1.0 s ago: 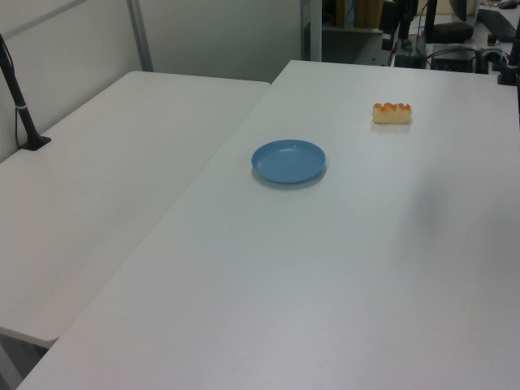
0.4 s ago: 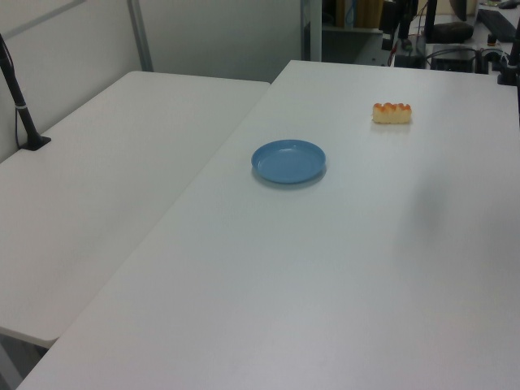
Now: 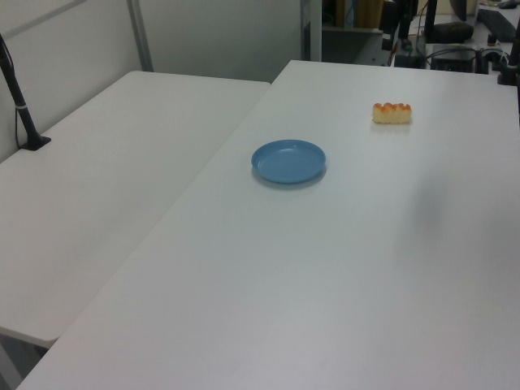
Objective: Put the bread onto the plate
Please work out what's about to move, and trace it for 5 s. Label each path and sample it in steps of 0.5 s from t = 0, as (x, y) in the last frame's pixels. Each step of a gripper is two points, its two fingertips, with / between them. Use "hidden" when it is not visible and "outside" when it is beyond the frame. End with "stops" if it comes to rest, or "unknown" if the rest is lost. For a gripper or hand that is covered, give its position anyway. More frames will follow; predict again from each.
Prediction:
bread with orange top: (392, 113) (392, 113) (392, 113) (392, 113) (392, 113) (392, 113) (392, 113) (392, 113) (392, 113) (389, 113) (377, 90)
gripper: (402, 39)/(387, 50) (402, 39)/(387, 50) (402, 38)/(387, 50) (402, 38)/(387, 49) (405, 36)/(389, 49) (412, 27)/(400, 40) (404, 48)/(397, 63) (401, 73)/(401, 91) (399, 96)/(399, 113) (394, 111)/(391, 123) (383, 90)/(379, 99)

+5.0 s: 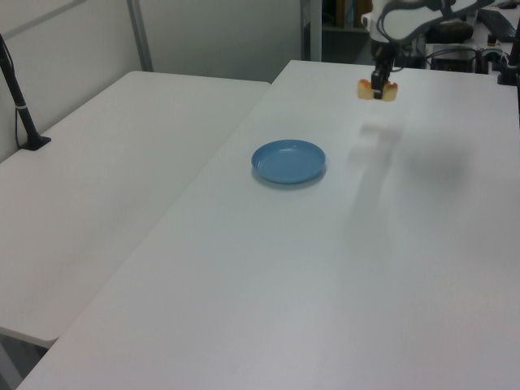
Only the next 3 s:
bread with orange top: (377, 90) (336, 102) (305, 132) (295, 149) (291, 155) stops
gripper: (383, 90)/(378, 99) (343, 98)/(334, 105) (310, 136)/(299, 144) (301, 151)/(292, 162) (304, 134)/(285, 151) (349, 64)/(324, 76) (407, 18)/(378, 27)

